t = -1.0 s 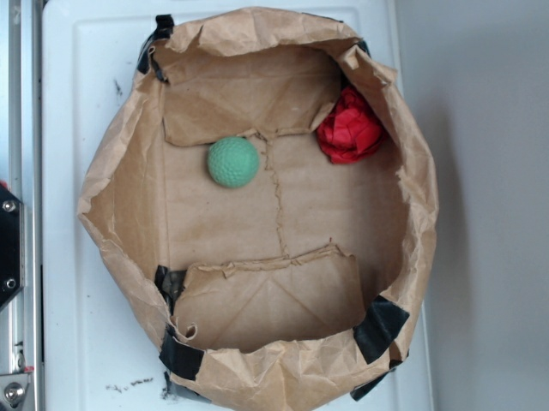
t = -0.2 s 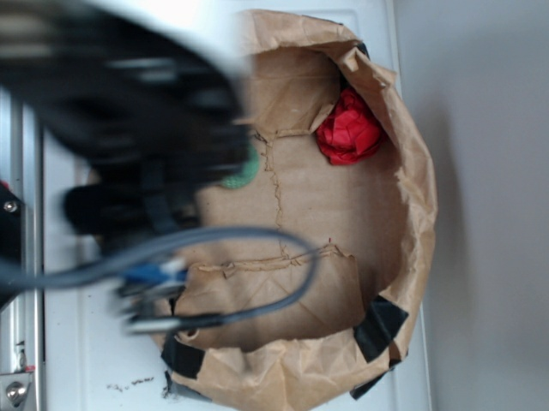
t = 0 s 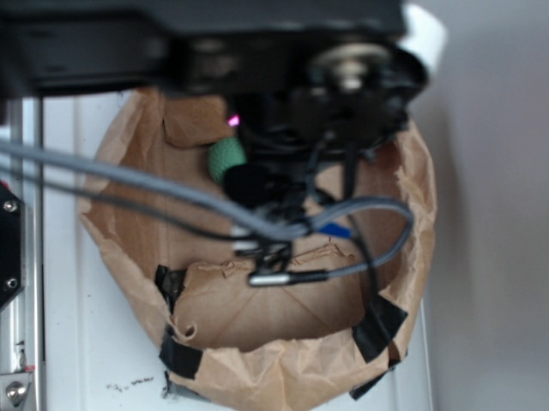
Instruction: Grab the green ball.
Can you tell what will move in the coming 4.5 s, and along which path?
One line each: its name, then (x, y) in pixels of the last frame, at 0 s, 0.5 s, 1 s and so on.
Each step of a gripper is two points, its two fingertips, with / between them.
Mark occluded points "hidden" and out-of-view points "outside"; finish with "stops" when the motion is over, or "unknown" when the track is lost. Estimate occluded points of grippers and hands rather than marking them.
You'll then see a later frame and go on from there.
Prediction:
green dimpled ball: (232, 162) (232, 162) (232, 162) (232, 163) (230, 166) (230, 167) (234, 164) (237, 163) hidden (245, 161)
black robot gripper: (279, 133)/(356, 150) (307, 136)/(380, 151) (274, 146)/(339, 164) (261, 155)/(322, 177) (251, 160)/(313, 184) (238, 150)/(303, 176) (218, 137)/(285, 163) (204, 130)/(273, 156) (219, 144)/(280, 170) (238, 141)/(297, 169)

